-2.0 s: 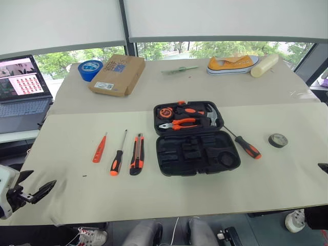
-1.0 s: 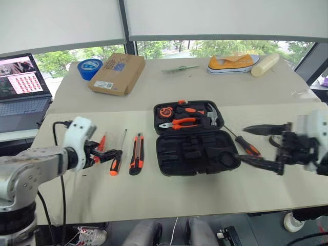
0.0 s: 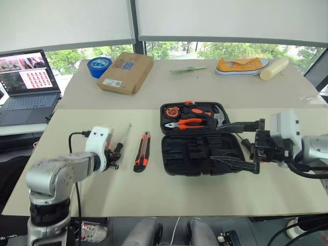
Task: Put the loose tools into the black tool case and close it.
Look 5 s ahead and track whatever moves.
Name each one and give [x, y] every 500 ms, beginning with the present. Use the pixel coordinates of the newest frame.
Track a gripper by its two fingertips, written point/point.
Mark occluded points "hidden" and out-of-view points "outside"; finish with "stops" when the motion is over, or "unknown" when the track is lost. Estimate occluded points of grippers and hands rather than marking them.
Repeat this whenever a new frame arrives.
black and orange screwdriver: [119, 148] [162, 122] [188, 133] [188, 136] [188, 141] [188, 144] [189, 141] [190, 139] [190, 137] [189, 135] [190, 133]
left gripper: [114, 153]/[121, 155] [151, 121]/[154, 130] [181, 131]/[181, 137] [182, 134]/[182, 139] [183, 138]/[182, 143] [184, 141]/[183, 145] [184, 139]/[183, 144] [185, 137]/[184, 142] [185, 135]/[184, 141] [185, 133]/[184, 138] [186, 131]/[184, 136]
right gripper: [216, 129]/[210, 157] [226, 133]/[218, 157] [243, 135]/[231, 156] [246, 134]/[233, 155] [246, 134]/[233, 154] [246, 133]/[233, 154] [247, 134]/[233, 155] [247, 135]/[234, 155] [247, 135]/[233, 155] stops

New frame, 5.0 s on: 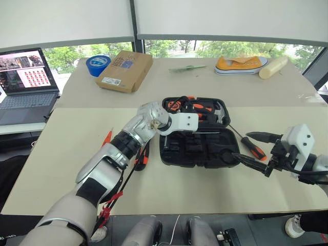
black and orange screwdriver: [244, 144] [244, 144] [244, 144] [244, 144] [244, 144] [242, 133] [239, 123] [218, 125] [202, 137] [198, 138] [198, 138]
left gripper: [186, 131]/[184, 136] [187, 121]/[186, 126] [195, 133]/[194, 136] [171, 136]/[170, 151] [152, 140]/[151, 166] [151, 136]/[151, 162] [150, 131]/[150, 158] [150, 128]/[151, 155] [152, 133]/[152, 160] [152, 132]/[152, 159] [152, 130]/[153, 157]
right gripper: [245, 134]/[231, 154] [247, 137]/[232, 156] [246, 135]/[231, 154] [271, 138]/[253, 153] [278, 139]/[259, 150] [267, 132]/[252, 141] [255, 124]/[245, 133] [229, 124]/[225, 133] [211, 132]/[213, 142] [206, 118]/[202, 140] [196, 133]/[196, 137]

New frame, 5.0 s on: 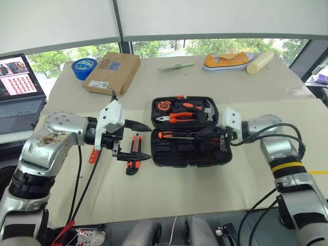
orange voltage tester pen: [100, 149] [100, 149] [100, 149] [100, 149] [99, 149] [96, 147] [103, 133] [131, 123] [153, 133] [175, 143] [174, 143]
left gripper: [152, 130]/[153, 157] [146, 129]/[149, 155] [130, 130]/[136, 153] [84, 147]/[99, 160] [71, 152]/[88, 159] [94, 143]/[102, 147] [104, 129]/[107, 134] [134, 118]/[136, 124] [156, 129]/[156, 135] [177, 140]/[177, 146] [173, 137]/[174, 148]
right gripper: [196, 133]/[196, 137] [194, 126]/[194, 131] [197, 108]/[196, 113] [190, 115]/[187, 134] [185, 122]/[182, 147] [191, 125]/[183, 150] [208, 130]/[198, 152] [218, 135]/[206, 156] [222, 136]/[208, 156] [227, 137]/[211, 156] [227, 136]/[210, 156]

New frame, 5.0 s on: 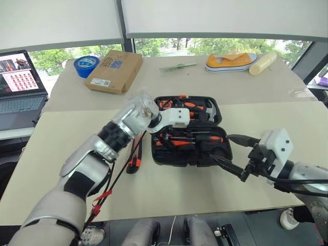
orange and black utility knife: [137, 155] [137, 155] [137, 155] [137, 155] [137, 155] [138, 154] [138, 153] [135, 144] [126, 110] [179, 144] [179, 150]
left gripper: [173, 137]/[174, 148] [173, 139]/[173, 142] [175, 140]/[174, 143] [167, 134]/[167, 138] [128, 116]/[133, 125] [130, 133]/[137, 140] [132, 149]/[142, 154] [129, 149]/[138, 155] [118, 110]/[126, 122] [165, 142]/[165, 152] [167, 147]/[167, 156]
right gripper: [227, 136]/[210, 156] [225, 135]/[210, 155] [224, 134]/[209, 153] [222, 131]/[207, 150] [215, 128]/[201, 147] [211, 131]/[199, 151] [207, 135]/[196, 155] [206, 137]/[196, 158] [214, 140]/[206, 163] [226, 146]/[217, 168] [231, 146]/[218, 167]

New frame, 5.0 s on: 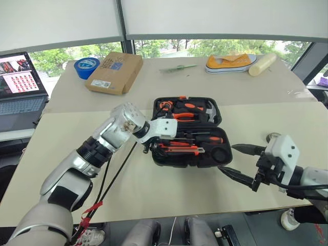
orange and black utility knife: [179, 150] [180, 155] [182, 156] [182, 157] [185, 157] [185, 157] [183, 157] [185, 157] [182, 157] stops
left gripper: [167, 147]/[167, 156] [169, 151]/[169, 160] [170, 150]/[171, 166] [171, 147]/[170, 153] [174, 150]/[173, 153] [178, 151]/[177, 154] [185, 153]/[183, 156] [188, 154]/[186, 157] [168, 115]/[167, 134] [165, 122]/[167, 145] [162, 129]/[168, 156]
right gripper: [231, 146]/[218, 167] [231, 146]/[216, 166] [229, 146]/[215, 166] [229, 146]/[214, 165] [225, 146]/[213, 165] [224, 148]/[212, 167] [224, 149]/[212, 168] [224, 151]/[212, 169] [271, 153]/[252, 167] [273, 145]/[255, 157] [275, 137]/[259, 148]

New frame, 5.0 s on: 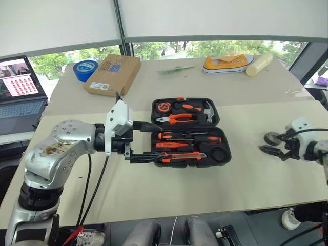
black electrical tape roll: [273, 139] [266, 137] [243, 134] [224, 151] [222, 151] [221, 151] [222, 152] [223, 153] [221, 154] stops
left gripper: [162, 129]/[168, 156] [162, 128]/[167, 156] [162, 138]/[165, 166] [164, 140]/[164, 168] [164, 137]/[165, 165] [165, 135]/[166, 162] [166, 134]/[167, 162] [167, 133]/[168, 161] [167, 133]/[168, 160] [149, 125]/[153, 141] [152, 136]/[151, 139]
right gripper: [275, 137]/[259, 148] [262, 136]/[254, 141] [239, 135]/[233, 140] [220, 152]/[215, 159] [216, 151]/[211, 167] [216, 150]/[213, 168] [220, 152]/[216, 165] [223, 155]/[220, 163] [219, 157]/[216, 166] [241, 129]/[234, 138] [230, 135]/[229, 137]

